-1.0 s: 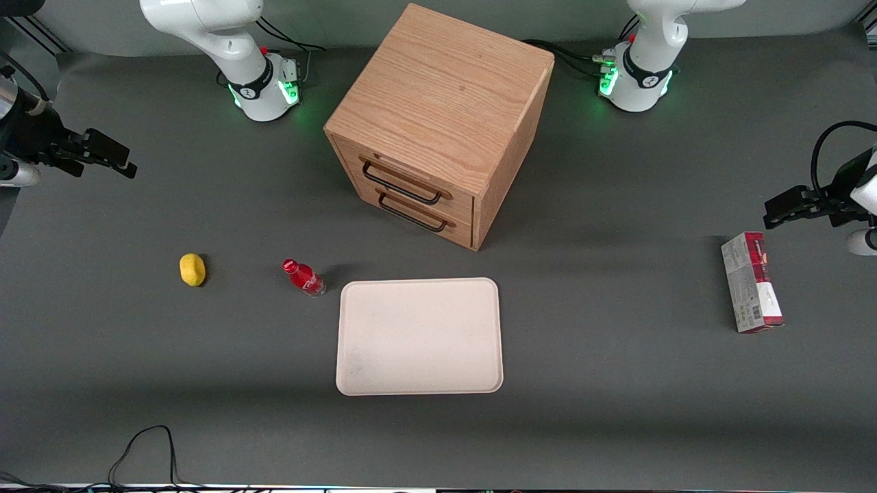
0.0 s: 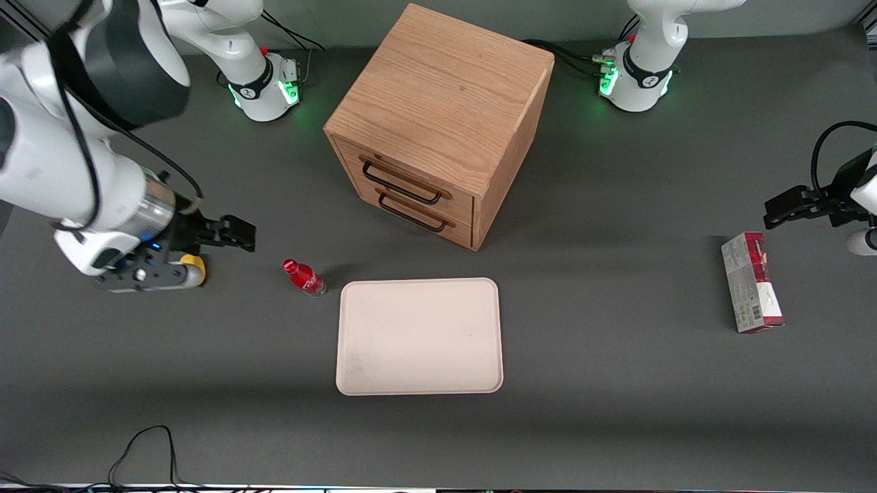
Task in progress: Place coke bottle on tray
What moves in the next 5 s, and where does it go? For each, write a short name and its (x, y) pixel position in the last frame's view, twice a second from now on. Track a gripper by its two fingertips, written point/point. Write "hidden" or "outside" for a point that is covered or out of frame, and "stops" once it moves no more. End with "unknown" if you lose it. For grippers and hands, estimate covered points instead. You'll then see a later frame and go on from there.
red coke bottle: (304, 278) (304, 278) (304, 278) (304, 278) (304, 279) (304, 287) (313, 312) (321, 338) (329, 358) (335, 362) (341, 365)
gripper: (200, 250)/(251, 246) (236, 271)/(283, 268) (272, 279)/(312, 277) (277, 270)/(314, 267) (289, 269)/(303, 268) (279, 272)/(293, 271) (239, 261)/(256, 260) (264, 301)/(281, 299) (319, 352)/(335, 349) (332, 355)/(347, 352) (322, 359)/(354, 351)

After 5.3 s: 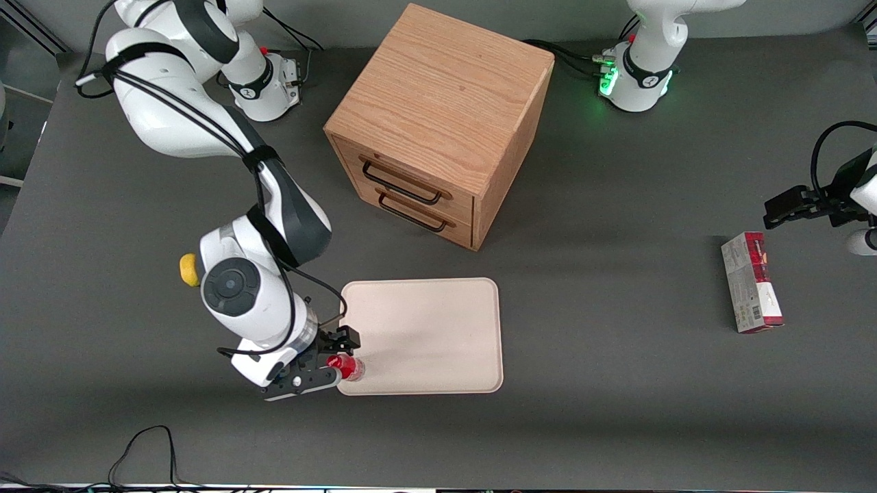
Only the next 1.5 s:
gripper: (306, 362)/(351, 352) (239, 307)/(288, 301) (156, 209)/(203, 213) (132, 168)/(178, 173)

